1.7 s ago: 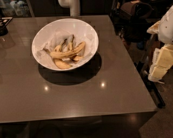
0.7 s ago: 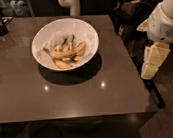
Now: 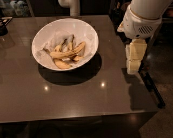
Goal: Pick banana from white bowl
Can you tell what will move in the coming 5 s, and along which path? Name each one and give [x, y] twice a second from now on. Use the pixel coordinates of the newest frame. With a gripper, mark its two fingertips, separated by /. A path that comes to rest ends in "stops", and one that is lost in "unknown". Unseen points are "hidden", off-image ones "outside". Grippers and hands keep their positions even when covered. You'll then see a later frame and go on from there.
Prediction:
robot gripper: [118, 31]/[131, 73] [116, 29]/[130, 71] [110, 26]/[124, 68] [103, 23]/[118, 62] [95, 20]/[111, 57] [87, 21]/[102, 57] [82, 26]/[95, 55] [80, 32]/[90, 55] [74, 32]/[86, 55] [69, 34]/[81, 55] [69, 37]/[79, 56]

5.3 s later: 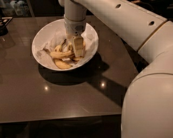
spotted yellow banana: [67, 53] [67, 53] [67, 53] [66, 52] [69, 50] [72, 47] [74, 44] [76, 43] [79, 43] [84, 45] [88, 49]
robot gripper: [68, 41]/[78, 57] [68, 45]/[77, 58] [69, 48]/[75, 56] [70, 48]/[74, 55] [70, 46]/[75, 53] [72, 43]/[76, 50] [74, 39]/[77, 47] [76, 38]/[79, 46] [79, 36]/[81, 46] [83, 39]/[85, 49] [87, 43]/[88, 55]

